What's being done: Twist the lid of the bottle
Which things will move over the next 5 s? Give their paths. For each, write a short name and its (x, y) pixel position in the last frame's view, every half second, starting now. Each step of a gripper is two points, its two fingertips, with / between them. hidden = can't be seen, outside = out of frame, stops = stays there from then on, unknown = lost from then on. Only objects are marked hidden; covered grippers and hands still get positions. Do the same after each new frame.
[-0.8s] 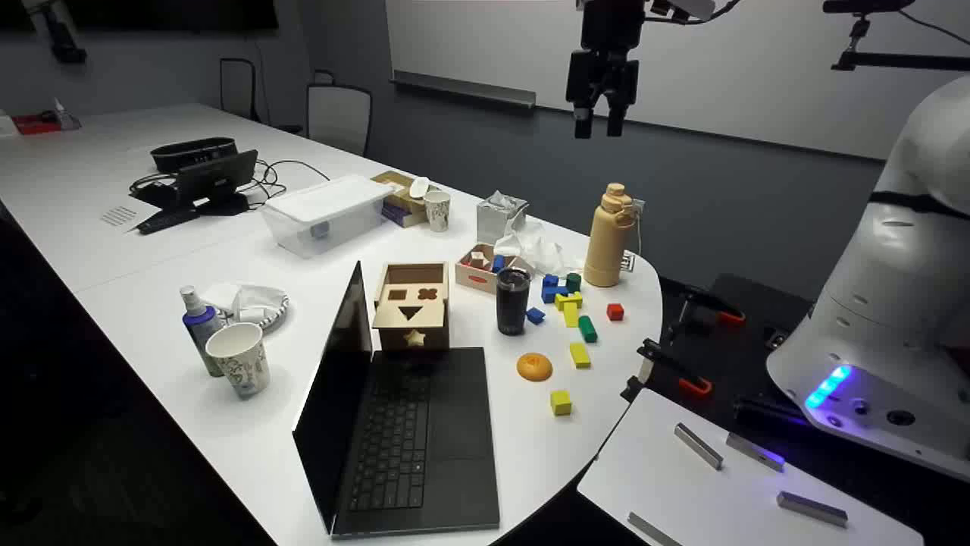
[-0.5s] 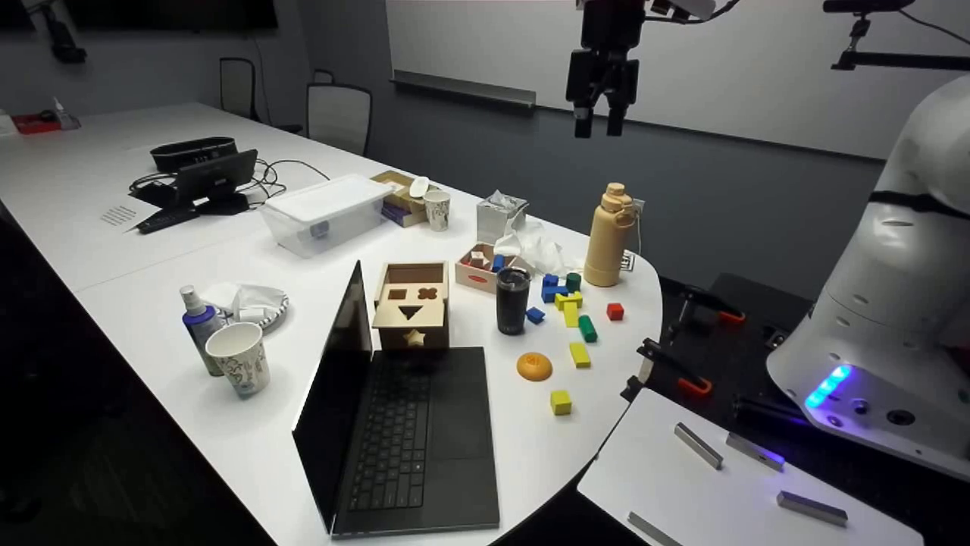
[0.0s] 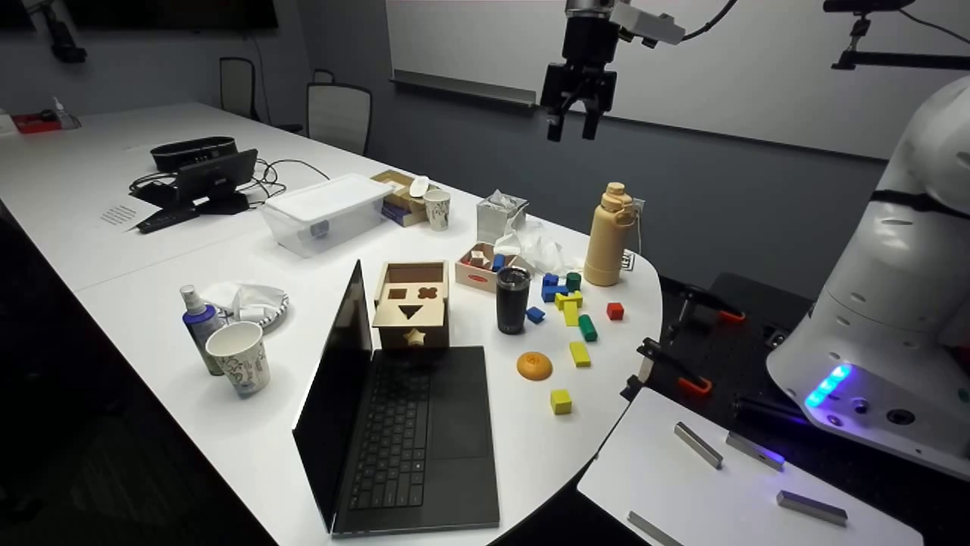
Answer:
gripper: (583, 140)/(552, 142) (566, 144)/(536, 148) (575, 149)/(545, 155) (603, 145)/(572, 151) (623, 162)/(591, 168) (633, 177)/(599, 182) (642, 181)/(608, 186) (637, 184)/(603, 189) (635, 185)/(601, 189) (625, 192)/(608, 194) (620, 192)/(603, 194)

